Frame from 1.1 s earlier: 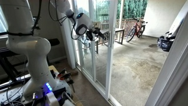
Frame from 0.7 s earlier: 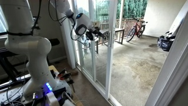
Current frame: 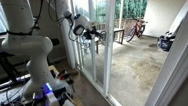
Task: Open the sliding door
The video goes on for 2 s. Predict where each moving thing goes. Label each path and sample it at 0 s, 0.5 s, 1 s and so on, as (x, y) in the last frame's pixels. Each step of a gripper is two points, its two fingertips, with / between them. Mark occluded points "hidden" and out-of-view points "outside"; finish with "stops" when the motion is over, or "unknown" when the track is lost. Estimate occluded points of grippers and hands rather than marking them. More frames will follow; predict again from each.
white-framed sliding glass door: (93, 42) (90, 40) (87, 39) stops
gripper: (102, 38)/(98, 36) (99, 38)/(95, 36) (96, 37)/(91, 36) (93, 38)/(88, 37) (91, 41)/(86, 39)

